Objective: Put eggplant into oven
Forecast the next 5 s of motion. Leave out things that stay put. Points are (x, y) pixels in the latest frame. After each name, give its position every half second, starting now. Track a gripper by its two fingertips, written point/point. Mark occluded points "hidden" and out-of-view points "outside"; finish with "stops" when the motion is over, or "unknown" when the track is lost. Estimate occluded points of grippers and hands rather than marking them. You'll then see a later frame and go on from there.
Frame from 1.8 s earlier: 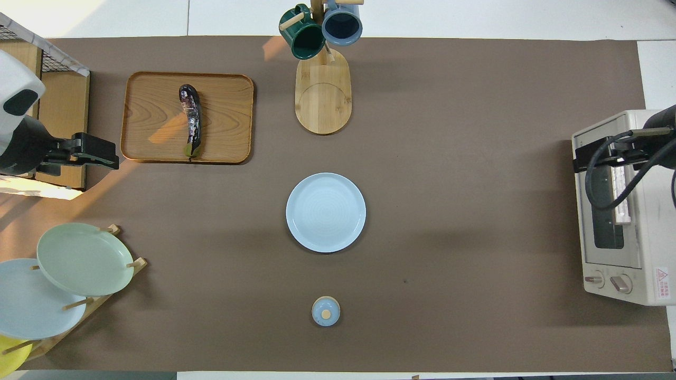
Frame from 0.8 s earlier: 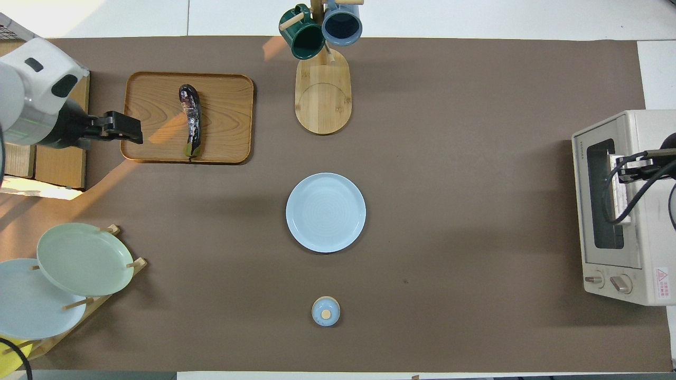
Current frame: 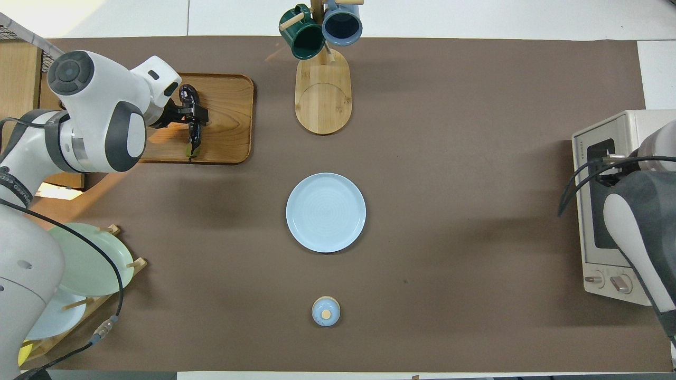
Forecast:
dark purple eggplant: (192, 119) (192, 119) (191, 117) (208, 120) (263, 144) (313, 189) (326, 207) (335, 208) (335, 208) hidden (335, 208)
oven door with glass window: (606, 194) (597, 193) (577, 194) (558, 196) (550, 198) stops
robot's left gripper: (200, 119)/(165, 121) (206, 121)/(175, 123) (198, 122)/(187, 123) (200, 119)/(188, 120) (279, 147)/(266, 149) (325, 193)/(314, 194) (328, 200)/(315, 201) (318, 185)/(280, 188) (229, 139)/(187, 144) (160, 142)/(113, 145) (147, 172)/(98, 175)
robot's right gripper: (616, 185)/(615, 185) (609, 189)/(609, 189) (560, 190)/(559, 190) (517, 185)/(516, 185) (506, 187)/(505, 187) (502, 186)/(502, 186) (478, 172)/(474, 172) (490, 169)/(453, 167) (408, 174)/(365, 172) (317, 193)/(278, 189) (311, 207)/(280, 205)

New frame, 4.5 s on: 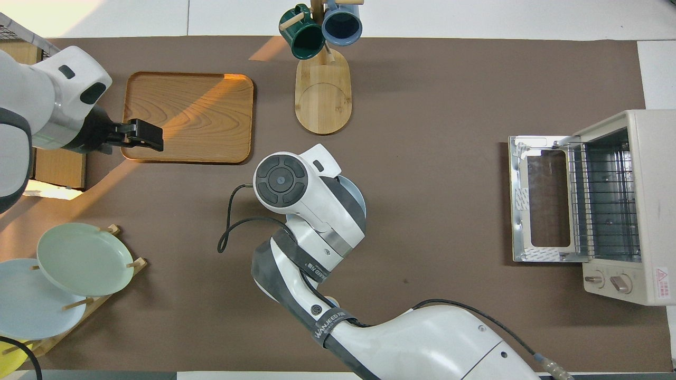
dark purple eggplant: hidden (335, 208) (334, 208) (338, 214) (365, 203) (450, 177) hidden hidden hidden hidden hidden
light blue plate: (326, 212) (326, 212) (326, 212) (331, 217) (355, 204) (441, 182) hidden (612, 199) (608, 199) (601, 199) hidden
robot's left gripper: (157, 143)/(109, 147) (148, 174)/(99, 177) (144, 170)/(94, 173) (137, 172)/(85, 174) (129, 172)/(74, 172) (127, 176)/(73, 176) (120, 176)/(66, 178) stops
robot's right gripper: (316, 195)/(278, 190) (310, 208)/(281, 206) (304, 216)/(278, 215) (298, 219)/(291, 219) (314, 210)/(313, 210) (387, 185)/(386, 185) (504, 204)/(503, 204) (575, 206)/(574, 206) (571, 207)/(569, 207) (568, 201)/(554, 204) (492, 192)/(491, 192)

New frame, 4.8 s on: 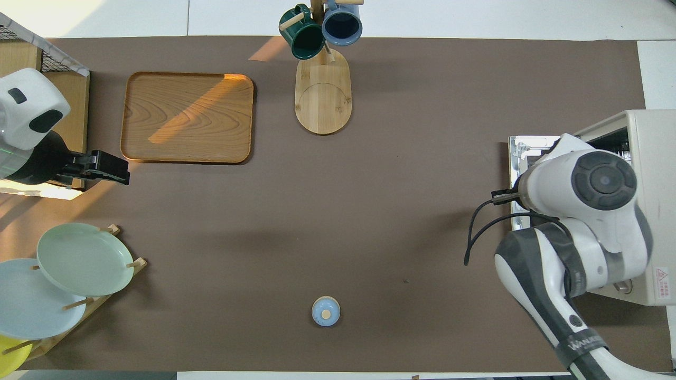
light blue plate: hidden hidden (600, 204) (602, 204) hidden hidden (621, 204) stops
oven door with glass window: (548, 198) (548, 198) (548, 198) (568, 196) (602, 194) stops
robot's right gripper: (516, 193)/(515, 193) (491, 196)/(490, 196) (505, 200)/(504, 200) (521, 191)/(521, 191) (599, 180)/(598, 181) (620, 192)/(620, 192) (628, 185)/(611, 188) (634, 176)/(582, 182) (629, 181)/(577, 187) (637, 173)/(583, 176) (639, 170)/(585, 173)

